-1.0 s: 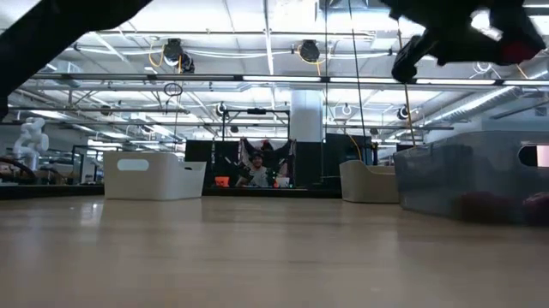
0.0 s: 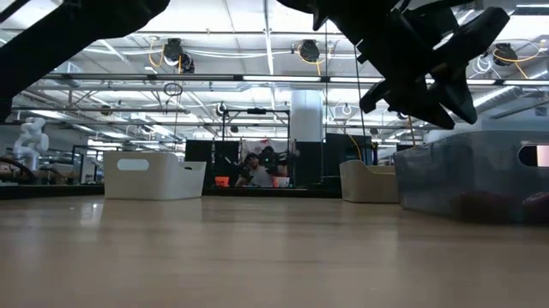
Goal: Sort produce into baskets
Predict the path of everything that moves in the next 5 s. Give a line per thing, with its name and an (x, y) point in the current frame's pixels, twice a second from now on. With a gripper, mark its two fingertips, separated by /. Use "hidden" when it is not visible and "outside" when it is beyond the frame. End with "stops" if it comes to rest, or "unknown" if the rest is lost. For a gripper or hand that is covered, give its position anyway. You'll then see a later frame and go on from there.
robot's left gripper: (451, 120)/(471, 114) (407, 92)/(426, 84) (270, 58)/(273, 62) (237, 43)/(241, 39) (194, 84)/(197, 78) (159, 93)/(162, 85) (146, 106)/(149, 98) (147, 105)/(149, 97) (153, 100)/(153, 91) (151, 106)/(153, 98) (151, 108)/(153, 100)
robot's right gripper: outside outside/(531, 28) (443, 12)/(438, 22) (443, 22)/(433, 34) (443, 84)/(432, 93) (452, 97)/(448, 101) (451, 109)/(451, 109) (476, 85)/(476, 85) (492, 50)/(492, 50) (519, 54)/(519, 54) (510, 56)/(510, 56)

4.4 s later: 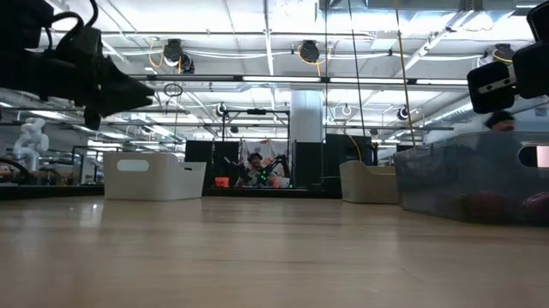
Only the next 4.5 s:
robot's right gripper: (528, 51)/(528, 51) (510, 56)/(510, 56) stops

